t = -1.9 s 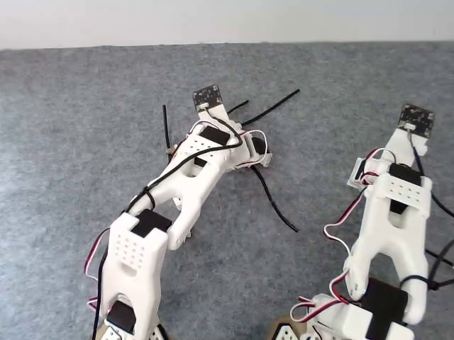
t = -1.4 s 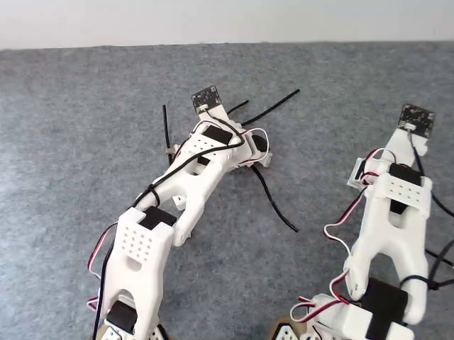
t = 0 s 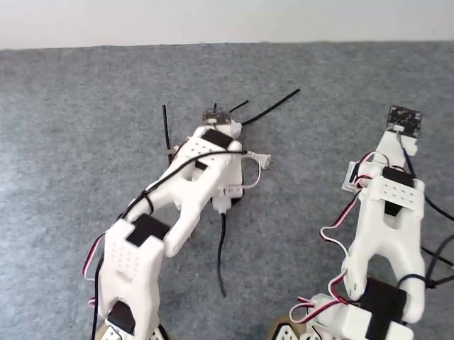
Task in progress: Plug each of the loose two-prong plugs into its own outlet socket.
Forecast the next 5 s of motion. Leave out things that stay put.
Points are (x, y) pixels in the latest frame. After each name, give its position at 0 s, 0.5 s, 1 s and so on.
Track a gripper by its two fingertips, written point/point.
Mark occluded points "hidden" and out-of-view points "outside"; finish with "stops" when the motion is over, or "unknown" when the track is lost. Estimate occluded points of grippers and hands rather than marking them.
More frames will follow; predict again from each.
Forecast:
white outlet socket with black cord: (221, 193) (226, 210) (230, 213) stops
left gripper: (211, 193)/(231, 193) (216, 208)/(237, 209) (219, 211)/(241, 211) (218, 210)/(251, 215) (210, 199)/(253, 203) (175, 193)/(221, 181) (131, 193)/(162, 176) (102, 187)/(120, 172) (92, 180)/(107, 167) stops
right gripper: (370, 187)/(377, 188) (370, 187)/(377, 188) (370, 187)/(377, 188) (370, 187)/(377, 188) (369, 186)/(376, 188) (357, 185)/(364, 186) (320, 183)/(327, 181) (287, 171)/(294, 166) (270, 161)/(279, 153) (265, 156)/(278, 147) (266, 151)/(281, 140)

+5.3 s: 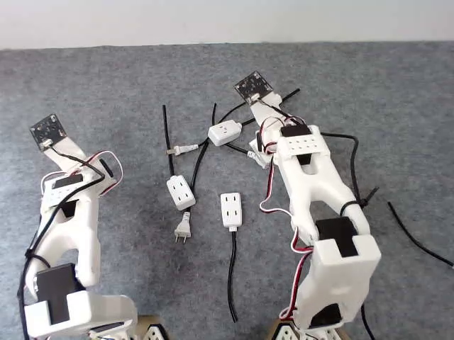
white outlet socket with black cord: (226, 132) (226, 132) (227, 132) (228, 132) (228, 132) (228, 132) (228, 132) (237, 135) (254, 142) (271, 148) (288, 154)
white two-prong plug with black cord: (258, 158) (258, 159) (258, 159) (258, 159) (258, 159) (258, 159) (258, 159) (264, 169) (275, 183) (286, 197) (297, 211)
right gripper: (265, 149)/(282, 136) (264, 149)/(280, 136) (263, 149)/(278, 136) (259, 150)/(273, 136) (251, 152)/(263, 135) (249, 158)/(258, 140) (250, 159)/(258, 147) (260, 168)/(268, 157) (270, 181)/(279, 171) (280, 194)/(289, 185) (289, 208)/(300, 199)

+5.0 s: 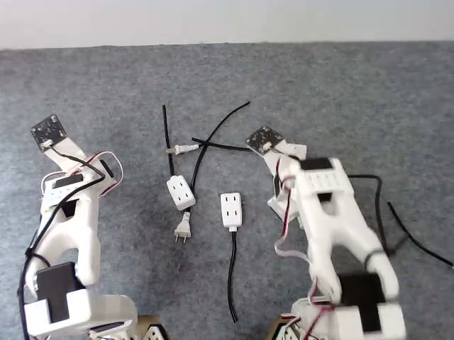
white two-prong plug with black cord: (297, 211) (298, 212) (299, 212) (299, 212) (298, 213) (290, 216) (280, 208) (298, 188) (296, 188) (299, 203) (304, 208)
right gripper: (289, 208)/(300, 199) (290, 209)/(301, 200) (292, 210)/(303, 200) (291, 210)/(303, 200) (287, 209)/(303, 198) (279, 210)/(297, 200) (274, 203)/(290, 196) (292, 192)/(308, 186) (291, 192)/(306, 187) (293, 203)/(308, 197) (296, 198)/(314, 190)

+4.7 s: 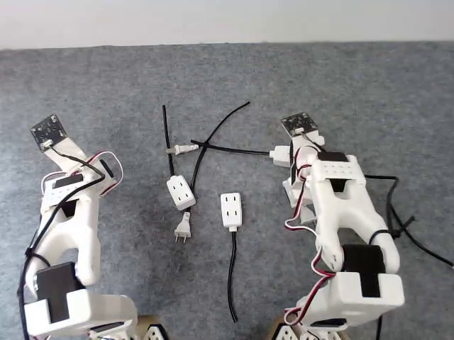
right gripper: (296, 207)/(311, 200) (296, 192)/(316, 183) (295, 197)/(315, 186) (294, 202)/(315, 189) (294, 206)/(314, 191) (293, 206)/(313, 191) (293, 207)/(313, 193) (292, 209)/(313, 196) (289, 207)/(312, 196) (285, 202)/(309, 194) (284, 201)/(309, 193)

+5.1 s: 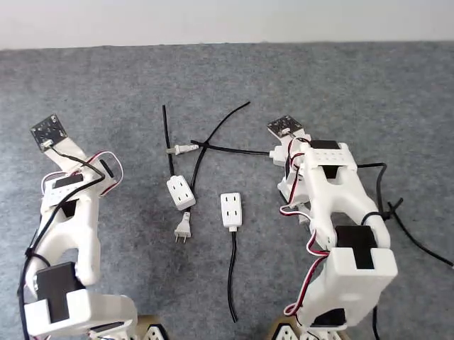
white two-prong plug with black cord: (302, 208) (302, 208) (302, 208) (302, 208) (302, 208) (302, 208) (277, 212) (252, 216) (228, 221) (214, 226) (199, 231)
left gripper: (91, 178)/(105, 166) (91, 178)/(105, 166) (91, 178)/(105, 166) (91, 178)/(105, 166) (91, 178)/(105, 166) (91, 178)/(105, 166) (95, 176)/(108, 165) (98, 174)/(112, 164) (107, 172)/(120, 164) (136, 173)/(147, 171) (165, 173)/(175, 179)
right gripper: (284, 201)/(309, 193) (287, 198)/(309, 189) (289, 199)/(308, 190) (292, 200)/(308, 190) (296, 203)/(306, 196) (297, 202)/(306, 195) (272, 209)/(282, 203) (248, 217)/(258, 210) (226, 224)/(236, 216) (212, 228)/(220, 219) (199, 233)/(205, 222)

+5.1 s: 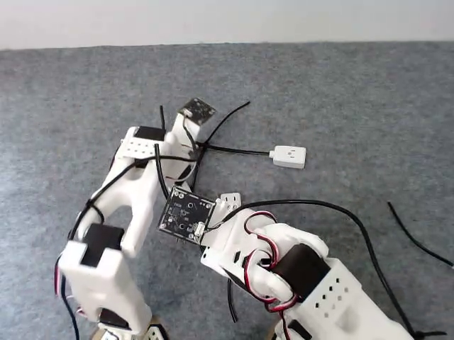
white two-prong plug with black cord: (196, 232) (214, 225) (229, 211) (231, 199) (234, 197) (235, 195) (233, 194) (232, 192) (232, 192) (231, 195) (230, 200)
left gripper: (170, 174)/(180, 180) (180, 177)/(186, 185) (147, 152)/(153, 153) (126, 146)/(131, 146) (116, 149)/(121, 148) (112, 150)/(117, 149) stops
right gripper: (196, 234)/(201, 223) (211, 227)/(218, 217) (225, 210)/(234, 204) (226, 199)/(237, 193) (228, 198)/(239, 192) (229, 196)/(239, 191) (228, 196)/(238, 190) (227, 194)/(237, 189) (226, 194)/(237, 188) (226, 197)/(237, 191) (225, 202)/(236, 195)

